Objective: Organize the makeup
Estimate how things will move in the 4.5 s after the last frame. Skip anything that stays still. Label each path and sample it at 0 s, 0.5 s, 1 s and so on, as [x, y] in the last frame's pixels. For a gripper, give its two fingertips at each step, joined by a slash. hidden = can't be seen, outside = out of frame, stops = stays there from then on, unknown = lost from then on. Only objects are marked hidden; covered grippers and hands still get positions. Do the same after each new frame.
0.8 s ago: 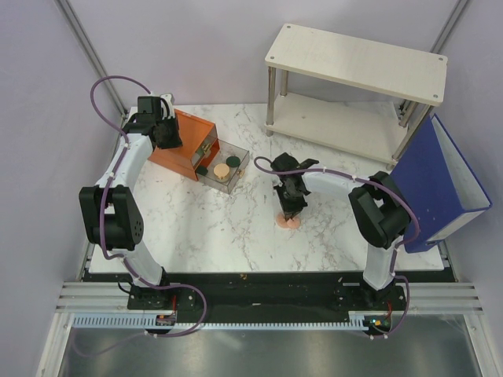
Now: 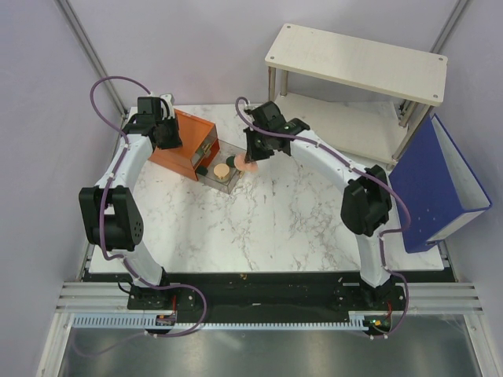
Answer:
pink round makeup puff: [240, 163] [223, 156] [207, 173] [207, 172] [206, 171] [203, 170] hidden hidden hidden hidden
pink round makeup puff: [251, 167] [232, 161] [215, 161] [218, 158] [215, 157] [211, 156] hidden hidden hidden hidden
clear plastic drawer: [222, 167] [222, 167] [222, 167] [222, 167] [220, 166] [217, 164] [193, 153] stops
robot's left gripper: [183, 144]/[183, 144] [183, 144]/[183, 144] [183, 144]/[183, 144] [183, 144]/[183, 144] [183, 144]/[183, 144] [183, 145]/[183, 145] [183, 145]/[183, 145] [182, 146]/[182, 146] [170, 142]/[190, 141] [189, 158]/[208, 158]
robot's right gripper: [247, 161]/[247, 161] [229, 155]/[229, 155] [222, 160]/[234, 160] [242, 153]/[242, 153] [246, 167]/[246, 167] [238, 165]/[238, 165] [212, 157]/[212, 157] [218, 159]/[218, 159] [256, 133]/[270, 135] [299, 169]/[324, 170]

